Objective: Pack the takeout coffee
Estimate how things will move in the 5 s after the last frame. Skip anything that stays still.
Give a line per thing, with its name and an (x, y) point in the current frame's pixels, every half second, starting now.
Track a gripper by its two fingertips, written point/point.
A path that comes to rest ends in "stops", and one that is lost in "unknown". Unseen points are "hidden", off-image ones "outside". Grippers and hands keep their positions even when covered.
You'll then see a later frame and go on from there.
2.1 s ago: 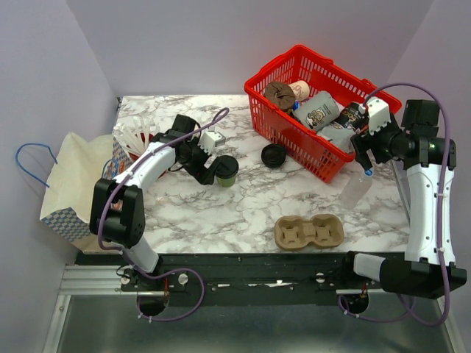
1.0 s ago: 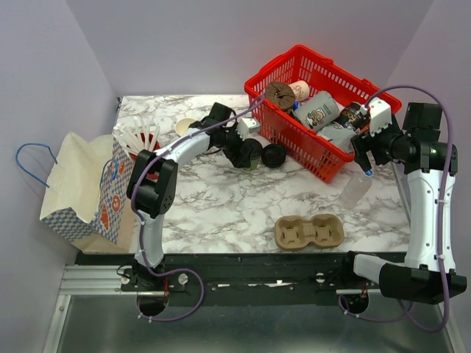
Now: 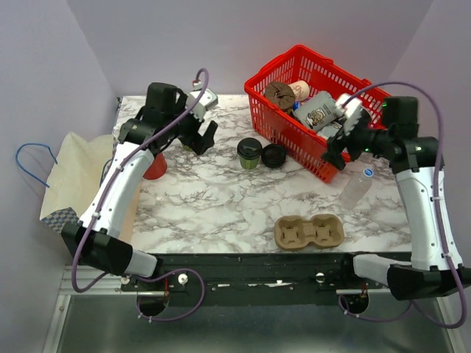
brown cardboard cup carrier: (309, 232) (309, 232) (309, 232) (309, 232) (310, 232) (312, 233) (313, 234) (312, 226) (311, 215) (304, 210) (304, 210)
brown cardboard cup carrier: (309, 233) (309, 233) (309, 233) (309, 233) (310, 233) (312, 234) (313, 235) (312, 226) (311, 215) (304, 210) (304, 210)
robot's left gripper: (196, 126)/(214, 143) (189, 129)/(208, 144) (189, 133)/(208, 149) (189, 134)/(208, 149) (189, 134)/(208, 149) (189, 134)/(208, 149) (189, 135)/(208, 151) (191, 137)/(210, 153) (193, 138)/(211, 153) stops
robot's right gripper: (323, 156)/(338, 135) (319, 221)/(319, 205) (313, 238)/(309, 223) (309, 236)/(307, 223) (309, 237)/(306, 225) (313, 232)/(311, 223) (313, 238)/(312, 230) (310, 233)/(310, 225) (309, 217)/(310, 209) (305, 216)/(308, 209) (300, 209)/(306, 200)

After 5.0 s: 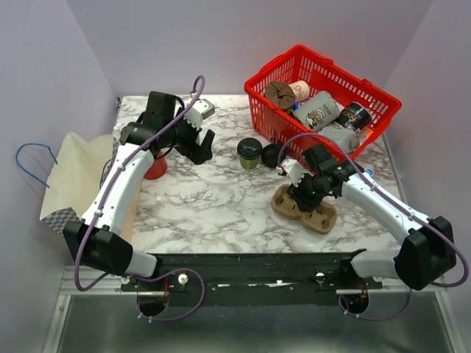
brown cardboard cup carrier: (304, 210) (304, 210) (304, 210) (308, 211) (310, 211) (308, 205) (290, 184) (276, 170) (276, 175) (278, 179) (277, 179)
brown cardboard cup carrier: (304, 210) (304, 210) (304, 211) (308, 212) (311, 214) stops
checkered paper bag with blue handles: (88, 191) (88, 191) (88, 191) (88, 191) (88, 191) (88, 191) (88, 191) (88, 191) (89, 191) (92, 190) (99, 187)
robot's left gripper: (194, 141)/(211, 156) (194, 141)/(211, 156) (194, 142)/(211, 157) (194, 142)/(211, 157) (195, 142)/(212, 157) (191, 130)/(209, 146) (43, 89)/(86, 96) (4, 178)/(42, 174) (37, 193)/(64, 189) (54, 183)/(64, 182) (69, 180)/(69, 180)
robot's right gripper: (300, 209)/(306, 200) (301, 210)/(307, 200) (301, 210)/(307, 201) (303, 209)/(307, 202) (312, 213)/(315, 207) (313, 216)/(316, 209) (286, 185)/(289, 178) (275, 173)/(277, 166) (276, 178)/(278, 172) stops

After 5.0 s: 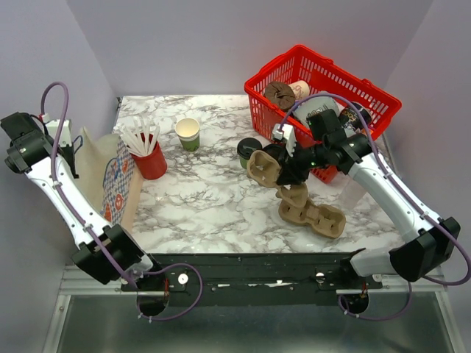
brown cardboard cup carrier: (277, 179) (275, 174) (272, 162) (272, 158) (268, 152) (264, 143) (238, 138) (194, 146) (194, 165) (196, 184) (203, 194)
checkered paper bag with blue handles: (99, 187) (117, 186) (145, 179) (150, 178) (157, 179) (166, 180) (179, 181) (189, 188) (193, 188) (198, 188) (203, 190)
red cup of white straws: (148, 156) (149, 153) (166, 135) (170, 132) stops
robot's left gripper: (69, 180)/(69, 180) (81, 177)/(81, 177) (128, 162)/(128, 162) (133, 163)/(133, 163) (113, 156)/(113, 156) (141, 154)/(141, 154) (158, 158)/(158, 158) (172, 167)/(172, 167) (172, 156)/(172, 156) (177, 158)/(177, 158) (181, 166)/(181, 166)
robot's right gripper: (277, 181)/(280, 175) (275, 177)/(277, 170) (273, 164)/(275, 157) (272, 161)/(275, 154) (268, 158)/(271, 151) (266, 146)/(268, 139) (244, 143)/(243, 132) (201, 156)/(198, 145) (197, 172)/(194, 161) (200, 187)/(196, 177) (204, 190)/(201, 180)

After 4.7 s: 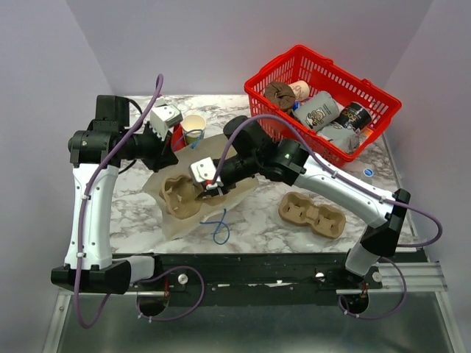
brown cardboard cup carrier: (197, 193) (208, 196) (218, 199) (217, 201) (213, 203) (208, 202) (208, 202) (209, 202) (210, 204) stops
checkered paper bag with blue handles: (200, 188) (205, 192) (209, 196) (210, 193) (208, 189) (203, 185) (204, 184) (205, 185) (205, 189) (209, 194) (209, 193)
robot's left gripper: (178, 160)/(178, 160) (183, 168)/(183, 168) (185, 168)/(185, 168) (185, 167)/(192, 172) (182, 151)/(195, 160) (180, 142)/(195, 152) (179, 135)/(195, 145) (179, 136)/(195, 146) (178, 134)/(195, 144) (172, 148)/(189, 160) (183, 166)/(186, 168)
robot's right gripper: (198, 195)/(194, 185) (207, 187)/(203, 177) (218, 196)/(214, 188) (219, 200)/(215, 192) (214, 200)/(209, 193) (209, 197)/(205, 190) (213, 200)/(209, 193) (214, 201)/(208, 189) (213, 199)/(205, 179) (216, 179)/(211, 153) (248, 128)/(259, 102)

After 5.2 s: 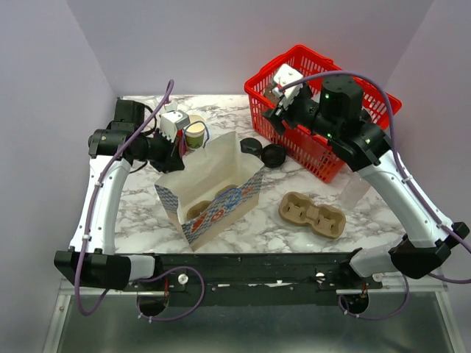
brown cardboard cup carrier: (213, 205) (200, 192) (200, 206) (195, 211) stops
checkered paper bag with blue handles: (210, 191) (203, 194) (196, 201) (190, 199) stops
robot's left gripper: (184, 167)/(184, 167) (174, 164)/(174, 164) (173, 172)/(173, 172) (165, 168)/(170, 173) (163, 164)/(174, 173) (164, 165)/(175, 173) (165, 167)/(176, 175) stops
robot's right gripper: (261, 113)/(277, 90) (265, 126)/(281, 106) (257, 129)/(269, 110) (247, 141)/(255, 123) (244, 152)/(253, 133) (243, 153)/(253, 134) (243, 155)/(253, 137) stops

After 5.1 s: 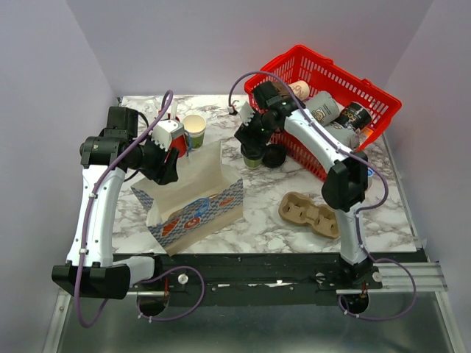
green coffee cup with black lid: (253, 152) (253, 126) (243, 145) (232, 179) (227, 193) hidden hidden hidden hidden hidden hidden
brown cardboard cup carrier: (195, 211) (199, 212) (207, 206) (213, 204) (219, 208) (223, 211) (227, 214) (228, 214) (227, 213) (224, 210) (219, 207)
checkered paper bag with blue handles: (189, 199) (195, 199) (202, 193) (210, 196) (219, 203) (225, 204) (229, 205) (230, 205) (228, 203) (222, 202) (213, 199)
robot's left gripper: (167, 170)/(178, 178) (177, 171)/(177, 171) (182, 165)/(182, 165) (191, 168)/(191, 168) (198, 173)/(198, 173) (204, 175)/(204, 175) (205, 175)/(205, 175) (207, 183)/(207, 183) (207, 183)/(207, 183) (205, 176)/(208, 183) (198, 164)/(208, 176)
robot's right gripper: (248, 154)/(258, 137) (257, 128)/(267, 104) (249, 150)/(249, 119) (240, 190)/(234, 159) (239, 212)/(232, 185) (237, 212)/(229, 185) (241, 214)/(232, 189) (242, 212)/(235, 188) (243, 211)/(237, 186) (241, 210)/(234, 186) (235, 205)/(227, 183)

